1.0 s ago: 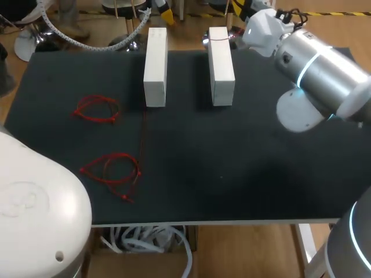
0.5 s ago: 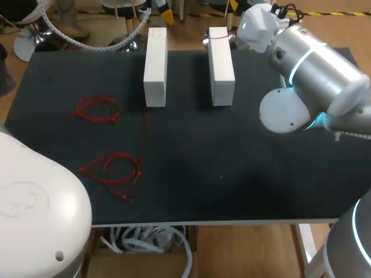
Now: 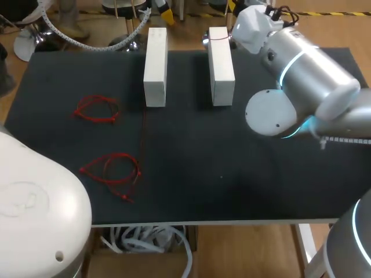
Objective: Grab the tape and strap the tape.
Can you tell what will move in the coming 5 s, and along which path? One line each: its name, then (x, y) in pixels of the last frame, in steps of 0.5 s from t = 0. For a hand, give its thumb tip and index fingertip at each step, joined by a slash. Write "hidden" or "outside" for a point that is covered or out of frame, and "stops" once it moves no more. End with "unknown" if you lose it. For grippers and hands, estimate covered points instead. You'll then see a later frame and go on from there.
red cable tie strap: (209, 34) (207, 32) (205, 30) (203, 24) (201, 21) (199, 19) (197, 18) (196, 17) stops
robot's right gripper: outside outside outside outside (218, 1) outside outside outside outside outside outside

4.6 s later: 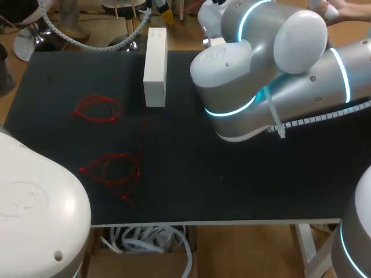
human hand: (318, 3)/(310, 8) (313, 4)/(305, 10) (310, 6)/(301, 12) (309, 6)/(301, 12) (308, 6)/(299, 13) (305, 5)/(298, 13) (304, 4)/(297, 13) (304, 2)/(296, 14) stops
robot's right gripper: outside outside (201, 1) (199, 1) (198, 4) (195, 5) (196, 7) (194, 10) (188, 10) stops

